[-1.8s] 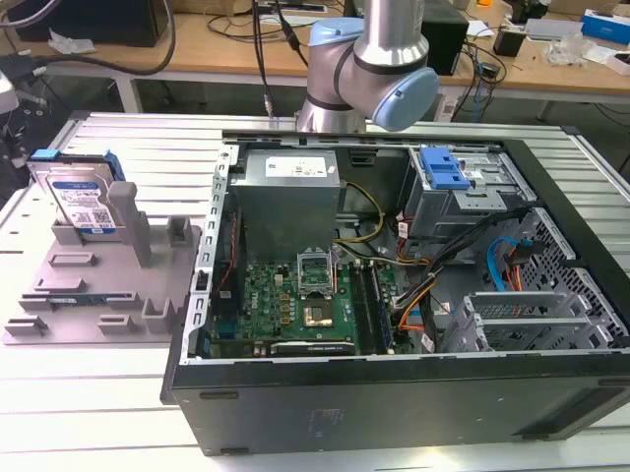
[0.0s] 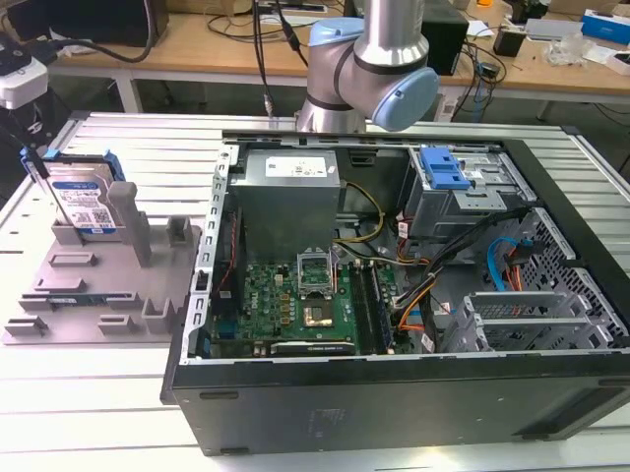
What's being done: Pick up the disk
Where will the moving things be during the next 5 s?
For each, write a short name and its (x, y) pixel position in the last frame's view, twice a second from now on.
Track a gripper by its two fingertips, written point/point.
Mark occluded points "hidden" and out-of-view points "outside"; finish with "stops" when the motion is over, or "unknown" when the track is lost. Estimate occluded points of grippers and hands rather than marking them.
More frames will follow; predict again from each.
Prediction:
robot gripper: (44, 176)/(14, 175) (43, 176)/(15, 173) (42, 176)/(16, 171) (41, 175)/(20, 166) (39, 175)/(25, 160) (39, 173)/(28, 156) (40, 169)/(30, 154) (41, 165)/(33, 152) (42, 162)/(35, 150) (41, 158)/(44, 147) (35, 165)/(52, 143)

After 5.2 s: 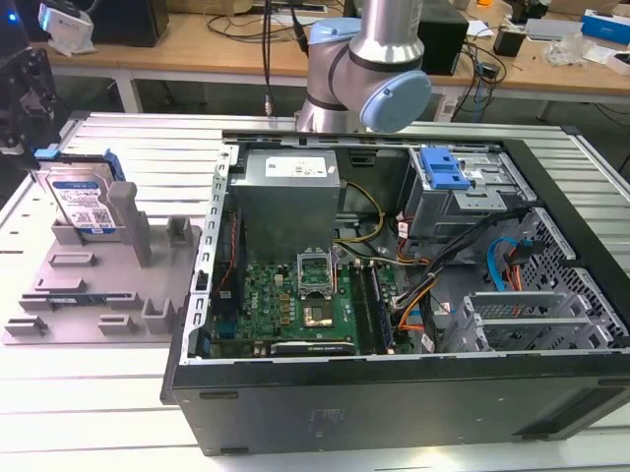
robot gripper: (33, 167)/(55, 141) (36, 165)/(56, 138) (37, 163)/(57, 137) (37, 163)/(57, 137) (35, 162)/(54, 136) (35, 164)/(54, 137) (36, 167)/(55, 140) (38, 170)/(56, 144) (40, 174)/(58, 148) (41, 177)/(58, 151) (41, 179)/(57, 154)

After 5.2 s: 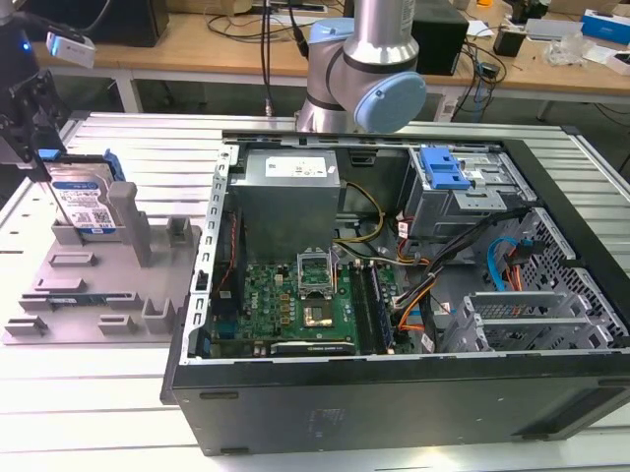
robot gripper: (41, 180)/(57, 155) (43, 180)/(57, 158) (44, 181)/(56, 160) (46, 182)/(56, 162) (47, 182)/(56, 165) (48, 183)/(56, 167) (49, 184)/(56, 169) (50, 184)/(56, 171) stops

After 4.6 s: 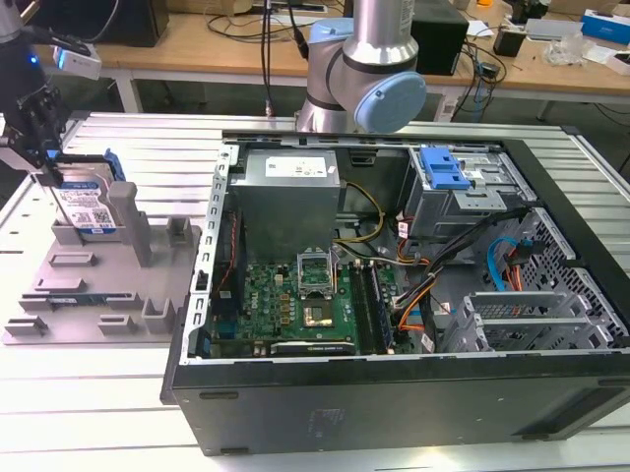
hard disk in blue caddy: (85, 197) (85, 197) (85, 197) (82, 190) (78, 181) (75, 171) (70, 161) (64, 148) (58, 128) (52, 108) (46, 88)
robot gripper: (52, 185)/(56, 174) (52, 185)/(56, 174) (52, 185)/(56, 174) (49, 178)/(53, 167) (44, 168)/(48, 157) (38, 155)/(43, 145) (34, 144)/(39, 133) (31, 138)/(36, 127) outside outside outside

